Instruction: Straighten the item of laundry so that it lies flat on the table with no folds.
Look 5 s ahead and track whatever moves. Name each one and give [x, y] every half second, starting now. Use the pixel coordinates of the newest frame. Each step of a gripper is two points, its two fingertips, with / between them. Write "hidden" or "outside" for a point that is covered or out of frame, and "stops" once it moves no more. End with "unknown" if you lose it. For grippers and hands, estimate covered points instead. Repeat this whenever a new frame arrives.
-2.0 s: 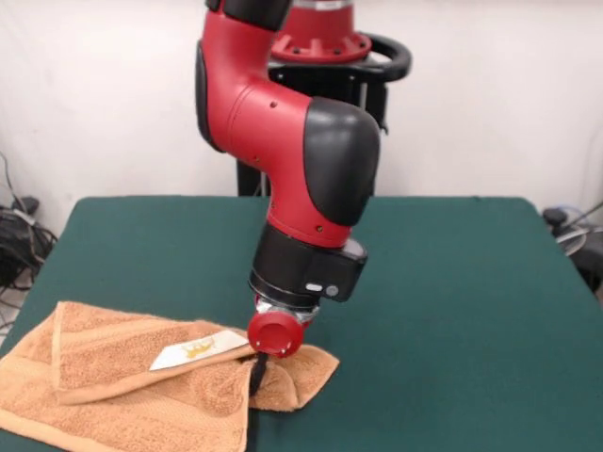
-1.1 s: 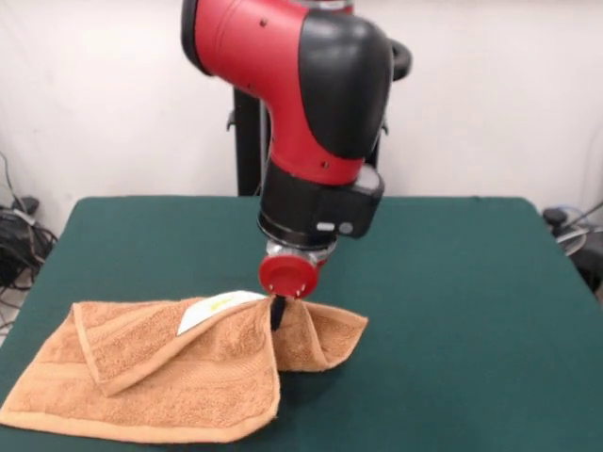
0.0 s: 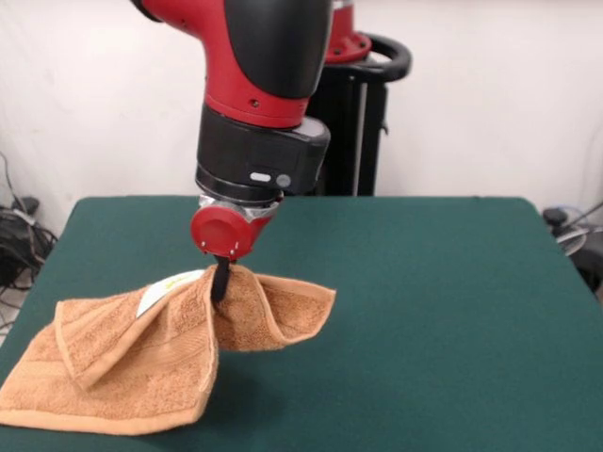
orange towel: [150, 351] [149, 372] [155, 384] [169, 394] [184, 404] [200, 409] [196, 403] [196, 404] [197, 404] [200, 403] [203, 397]
gripper: [217, 291]/[218, 290] [176, 354]/[177, 353] [199, 421]/[199, 421] [236, 433]/[236, 433] [273, 429]/[273, 429] [311, 398]/[311, 398] [273, 363]/[274, 359] [272, 375]/[278, 356] [289, 378]/[291, 358] [287, 390]/[288, 372] [285, 360]/[277, 340]

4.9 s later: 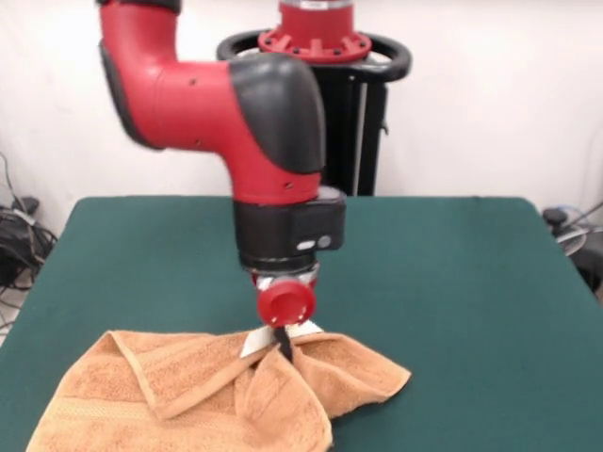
orange towel: [204, 399] [197, 386] [188, 372] [212, 400] stops
gripper: [283, 374]/[277, 355] [264, 325]/[256, 305] [206, 278]/[204, 260] [118, 234]/[127, 219] [116, 234]/[125, 218] [99, 241]/[108, 227] [81, 261]/[94, 248] [90, 294]/[100, 278] [80, 287]/[91, 272] [77, 204]/[87, 189] [42, 212]/[54, 196]

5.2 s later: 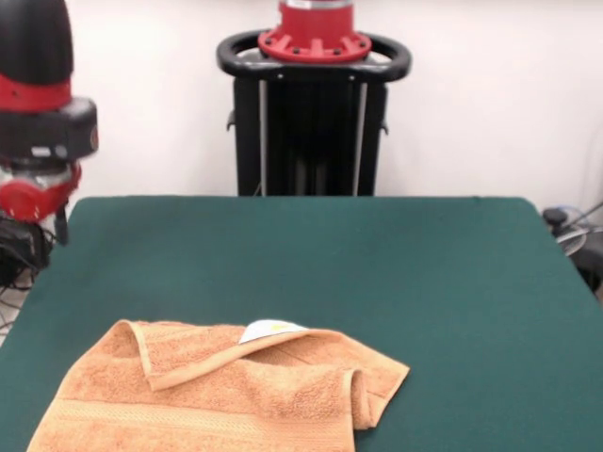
orange towel: [212, 400] [212, 400] [212, 401] [205, 406] [193, 412] [189, 415] stops
gripper: [45, 260]/[57, 243] [83, 311]/[91, 292] [61, 388]/[69, 362] [46, 421]/[54, 389] outside/[19, 431] outside/[2, 445] outside outside outside outside outside

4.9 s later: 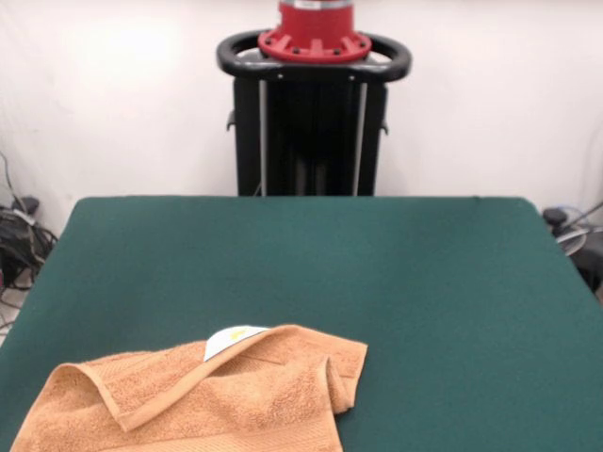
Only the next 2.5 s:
orange towel: [188, 415] [188, 415] [188, 415] [189, 415] [195, 417] [204, 418]
gripper: outside outside outside/[18, 442] outside/[18, 446] outside outside

